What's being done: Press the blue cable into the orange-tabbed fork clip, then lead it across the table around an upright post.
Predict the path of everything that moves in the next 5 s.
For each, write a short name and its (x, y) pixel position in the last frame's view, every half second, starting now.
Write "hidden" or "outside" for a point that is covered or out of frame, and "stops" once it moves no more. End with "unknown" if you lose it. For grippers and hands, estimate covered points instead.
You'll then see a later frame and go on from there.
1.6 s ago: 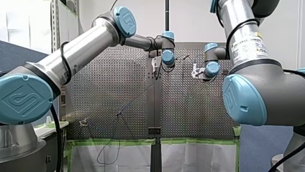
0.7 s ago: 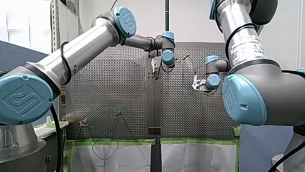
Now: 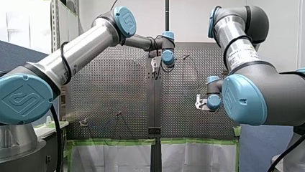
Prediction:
blue cable: (140, 99) (147, 94) (153, 91) (154, 90) (156, 89) stops
robot's left gripper: (171, 64) (170, 64) (169, 65) (170, 66) (172, 67) (171, 61) (173, 55) (173, 46) (178, 45) (180, 54) (179, 54)
robot's right gripper: (212, 108) (217, 120) (223, 132) (226, 138) stops

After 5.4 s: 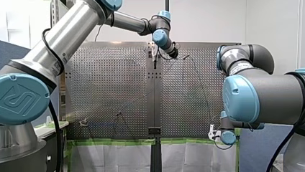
robot's left gripper: (176, 54) (173, 55) (173, 55) (174, 55) (170, 50) (166, 39) (164, 28) (158, 18) (156, 20) (156, 31) (154, 40)

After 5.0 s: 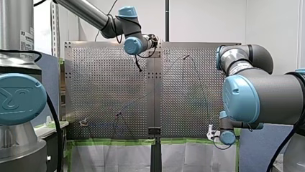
robot's left gripper: (154, 40) (152, 55) (146, 72) (139, 94) (134, 103) (135, 100) (134, 108) stops

